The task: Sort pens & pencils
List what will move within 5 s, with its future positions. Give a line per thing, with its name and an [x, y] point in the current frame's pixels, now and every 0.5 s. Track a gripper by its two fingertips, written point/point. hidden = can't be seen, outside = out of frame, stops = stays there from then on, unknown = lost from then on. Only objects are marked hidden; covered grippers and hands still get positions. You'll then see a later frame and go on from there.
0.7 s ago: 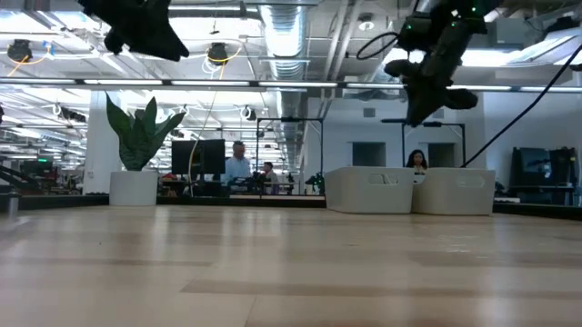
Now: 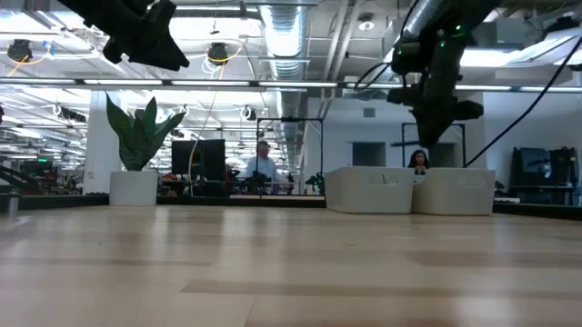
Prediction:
robot's left gripper: [180, 69]/[188, 66] [180, 69]/[188, 66] [180, 69]/[188, 66] [180, 69]/[188, 66] [180, 69]/[188, 66] [180, 69]/[188, 66] [178, 58]/[185, 53] [154, 60]/[160, 55] [146, 77]/[152, 70] [139, 89]/[144, 81] [141, 109]/[146, 102]
robot's right gripper: [422, 146]/[428, 147] [435, 181]/[441, 181] [445, 200]/[450, 199] [444, 200]/[449, 199] [442, 200]/[451, 198] [446, 192]/[460, 189] [404, 85]/[417, 91] [418, 9]/[425, 21] [426, 9]/[427, 26] [453, 24]/[450, 41] [454, 47]/[451, 62]

